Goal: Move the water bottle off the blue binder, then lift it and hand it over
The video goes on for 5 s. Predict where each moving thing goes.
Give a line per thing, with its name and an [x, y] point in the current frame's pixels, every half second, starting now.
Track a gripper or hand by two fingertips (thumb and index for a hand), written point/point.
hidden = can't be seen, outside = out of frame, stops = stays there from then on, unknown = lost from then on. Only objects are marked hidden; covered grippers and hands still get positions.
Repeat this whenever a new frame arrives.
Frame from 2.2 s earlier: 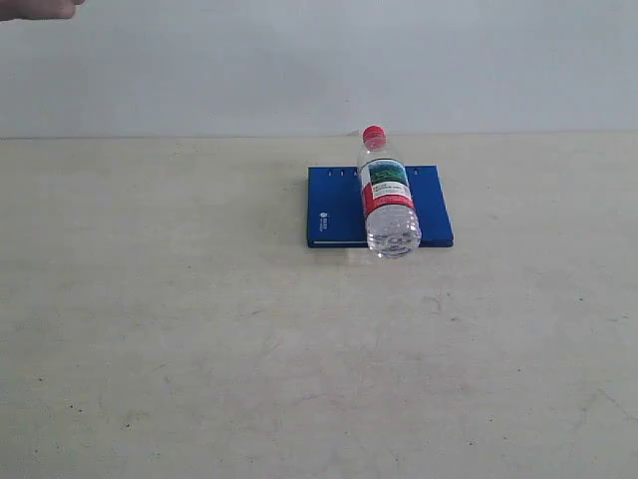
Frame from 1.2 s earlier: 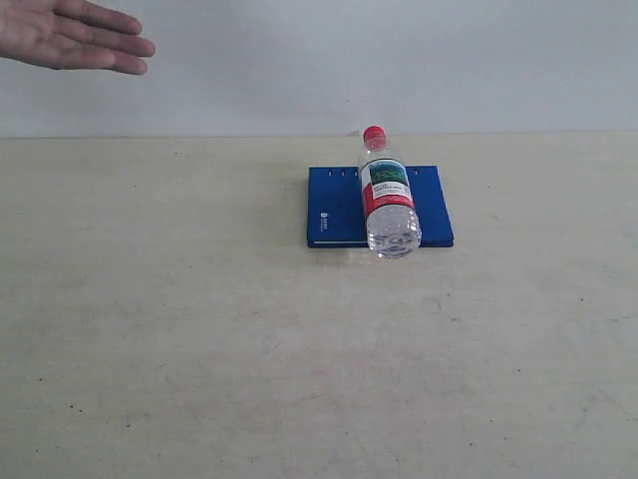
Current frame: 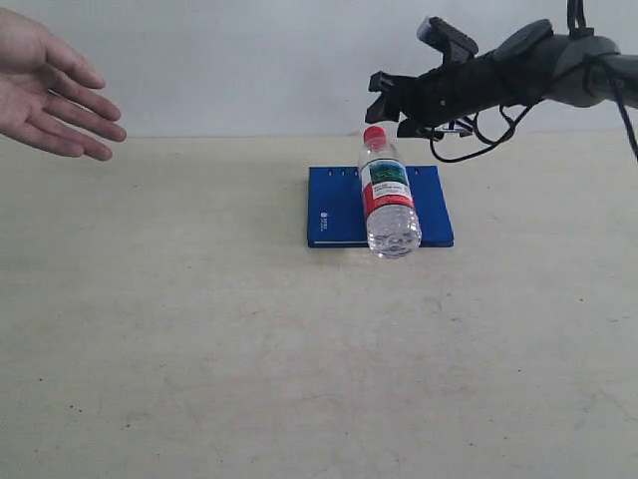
clear water bottle with red cap: [387, 194] [384, 198] [375, 203] [441, 107] [540, 107] [553, 117] stops
human hand: [104, 84]/[120, 115] [91, 100]/[104, 131] [107, 110]/[122, 140] [111, 119]/[126, 147] [142, 104]/[158, 136] [154, 101]/[170, 136] [155, 97]/[171, 132] [114, 77]/[138, 119] [69, 48]/[104, 101] [64, 26]/[107, 69] [59, 0]/[110, 25]
robot's right gripper: [367, 115]/[396, 129] [362, 141]/[389, 157] [353, 145]/[374, 158] [426, 37]/[450, 26] [549, 52]/[574, 46] [543, 64]/[573, 57] outside outside [424, 204]/[458, 212] [418, 231]/[451, 242] [417, 227]/[451, 237]

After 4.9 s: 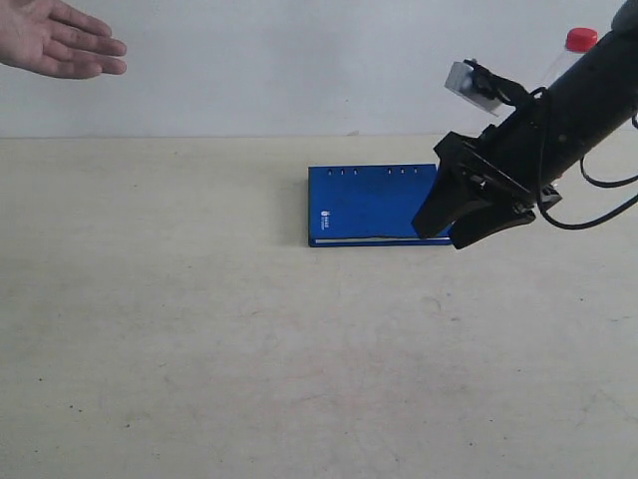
blue binder: [380, 206] [380, 206] [380, 206] [380, 206] [377, 206] [354, 206] [340, 205] [337, 199] [336, 206] [341, 224] [336, 223]
human hand: [58, 0]/[111, 31] [65, 0]/[110, 1] [75, 0]/[120, 1] [65, 0]/[104, 0] [65, 0]/[105, 0] [69, 0]/[114, 1] [66, 0]/[111, 0] [67, 0]/[113, 1] [65, 0]/[108, 1] [55, 0]/[92, 0] [45, 0]/[80, 1]
robot's left gripper: outside [250, 253]/[251, 252] [255, 178]/[289, 176] [296, 206]/[323, 196] [304, 200]/[329, 191] [304, 205]/[329, 197] [313, 202]/[325, 198] [259, 165]/[283, 151] [256, 154]/[279, 147] [260, 156]/[279, 167] [258, 197]/[282, 196]
robot's right gripper: [417, 229]/[451, 239] [426, 212]/[461, 216] [414, 205]/[461, 205] [407, 194]/[454, 199] [406, 190]/[441, 214] [399, 195]/[427, 214] [393, 195]/[405, 205] [396, 196]/[400, 198] [402, 218]/[404, 218] [424, 252]/[425, 252] [386, 200]/[409, 213]

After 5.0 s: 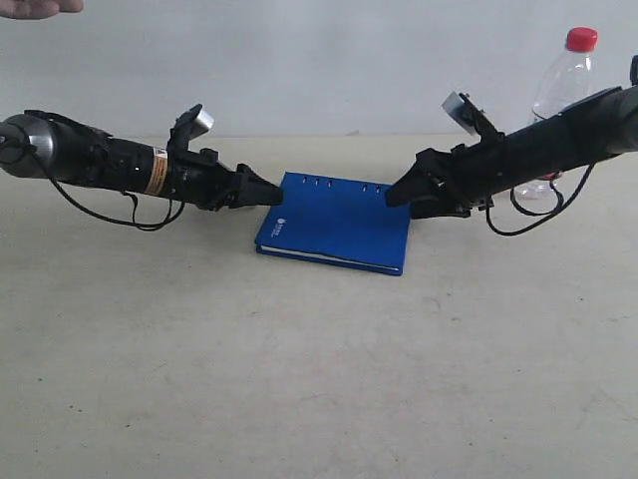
blue binder: [336, 223] [330, 222] [307, 222] [306, 217] [310, 212] [312, 213] [321, 212] [318, 234] [316, 251] stops
human hand: [45, 0]/[80, 1] [47, 0]/[83, 3] [56, 0]/[97, 2] [58, 0]/[99, 3] [58, 0]/[98, 4] [59, 0]/[99, 0] [63, 0]/[104, 0] [55, 0]/[93, 0] [48, 0]/[84, 0] outside outside
robot's left gripper: [258, 197]/[282, 196] [263, 198]/[285, 197] [256, 198]/[278, 197] [259, 171]/[276, 164] [241, 166]/[252, 169] [240, 178]/[249, 193] [236, 176]/[247, 196] [257, 186]/[266, 205] [255, 191]/[265, 195] [240, 184]/[252, 164] [234, 251]/[243, 233]
robot's right gripper: [386, 200]/[409, 213] [374, 194]/[399, 209] [351, 201]/[365, 211] [375, 186]/[376, 186] [377, 219]/[378, 219] [379, 223]/[380, 223] [392, 207]/[392, 206] [380, 253]/[380, 252] [360, 204]/[376, 194] [343, 196]/[388, 195] [345, 147]/[376, 168]

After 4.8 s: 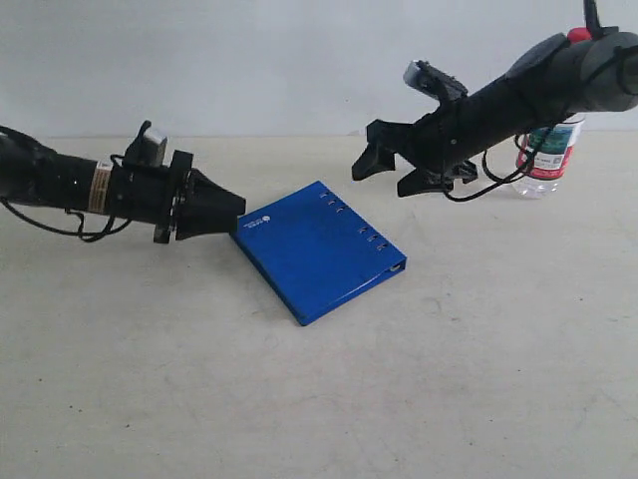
blue binder: [316, 251] [316, 251] [316, 251] [316, 251] [316, 251] [316, 251] [317, 251] [342, 245] [336, 245] [337, 223] [333, 235]
robot's left gripper: [238, 229]/[247, 212] [191, 138]/[196, 129] [57, 244]/[67, 241] [196, 262]/[218, 238] [282, 250]/[301, 229] [259, 264]/[286, 262] [250, 257]/[279, 254] [284, 252]/[308, 240] [298, 225]/[313, 209] [305, 214]/[307, 214] [302, 236]/[304, 236]
robot's right gripper: [353, 171]/[393, 188] [339, 112]/[352, 116] [347, 131]/[366, 124] [356, 223]/[397, 221] [379, 184]/[419, 199] [369, 202]/[398, 218] [367, 205]/[394, 221] [364, 203]/[391, 219] [359, 206]/[386, 222] [359, 198]/[383, 208] [346, 218]/[365, 220]

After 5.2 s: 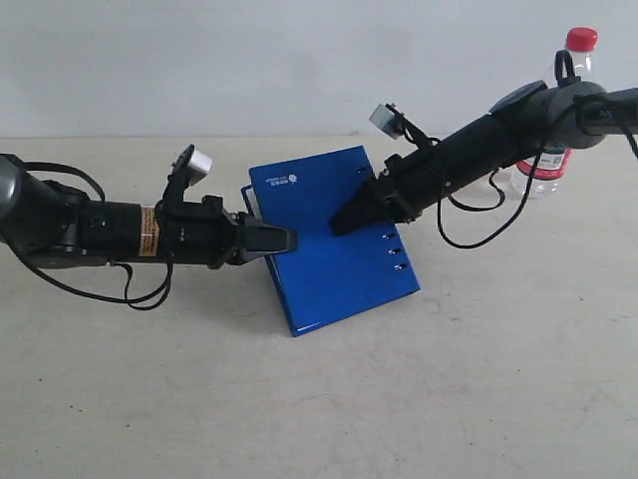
blue binder: [331, 239] [336, 219] [349, 190] [334, 202] [269, 57] [244, 40] [221, 48] [231, 22] [246, 6] [169, 5] hidden
robot's left gripper: [296, 241]/[298, 241] [202, 163]/[210, 159] [72, 45]/[75, 48] outside outside outside outside outside stops
robot's right gripper: [331, 229]/[346, 229] [331, 226]/[342, 226] [368, 176]/[373, 172] [309, 198]/[319, 181] outside outside outside outside [580, 363]/[580, 363] [565, 454]/[565, 454] outside

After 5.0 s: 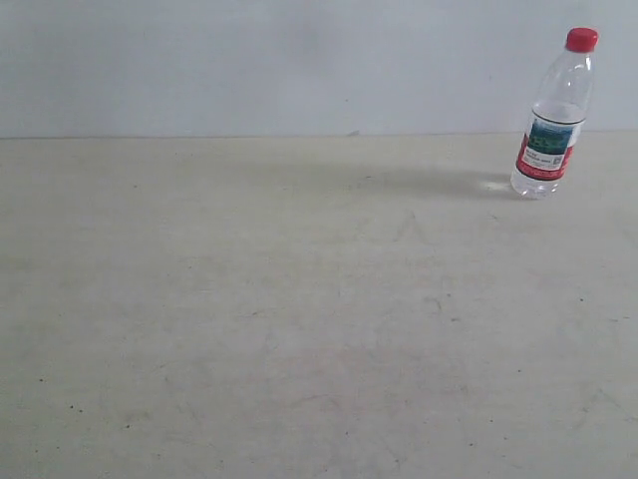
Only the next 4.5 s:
blue binder: hidden hidden hidden hidden [169, 132] [254, 155] [276, 139] [259, 126] [245, 146] [232, 166]
human hand: outside outside outside outside [129, 76]/[164, 155] [224, 92]/[209, 187] [248, 67]/[221, 174] [232, 58]/[206, 164] [220, 86]/[188, 184] [208, 115]/[169, 205]

